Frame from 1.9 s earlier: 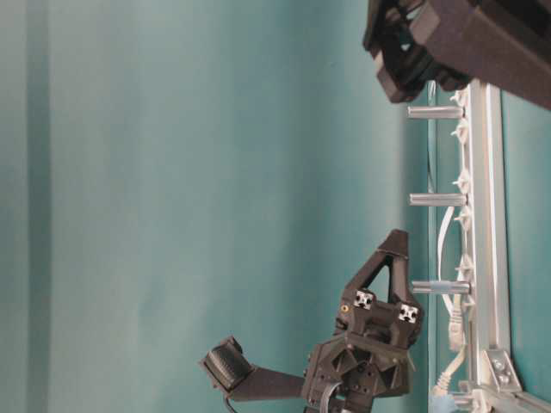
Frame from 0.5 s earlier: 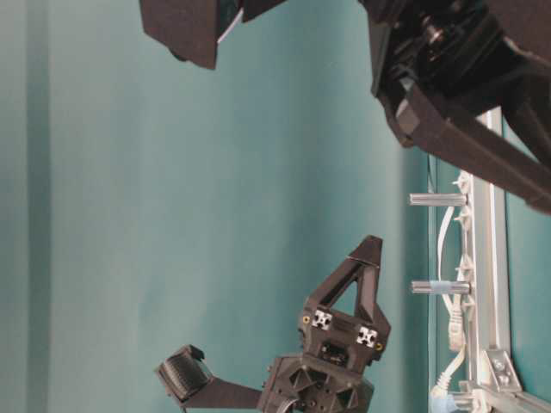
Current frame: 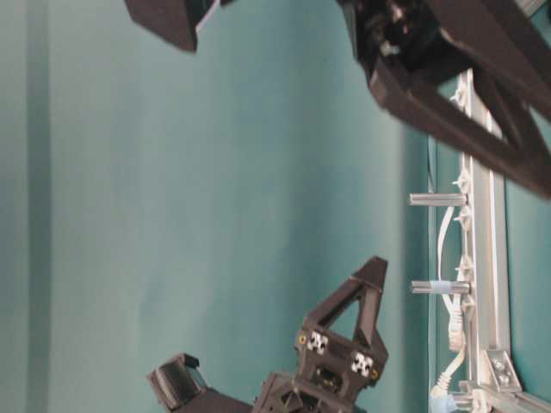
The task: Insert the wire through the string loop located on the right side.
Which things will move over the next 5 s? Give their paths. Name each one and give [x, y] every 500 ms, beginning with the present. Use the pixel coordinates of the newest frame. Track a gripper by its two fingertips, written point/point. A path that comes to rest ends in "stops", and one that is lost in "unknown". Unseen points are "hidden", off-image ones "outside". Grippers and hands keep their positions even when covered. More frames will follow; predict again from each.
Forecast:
left gripper: [378, 257]/[381, 260] [379, 280]/[382, 282] [375, 297]/[378, 299] [379, 300]/[383, 303] [384, 303]/[387, 306] [387, 305]/[391, 309] [390, 305]/[394, 308] [392, 306]/[397, 310] [398, 308]/[403, 312] stops
right gripper: [549, 192]/[549, 146] [522, 167]/[549, 138] [542, 169]/[549, 125] outside outside outside outside outside outside outside outside

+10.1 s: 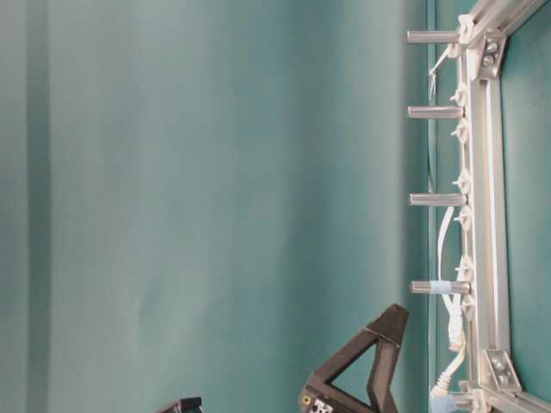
left gripper: [398, 305]/[404, 310] [398, 305]/[404, 310] [409, 309]/[422, 315] [467, 340]/[490, 361] [489, 347]/[514, 373] outside outside outside outside outside outside

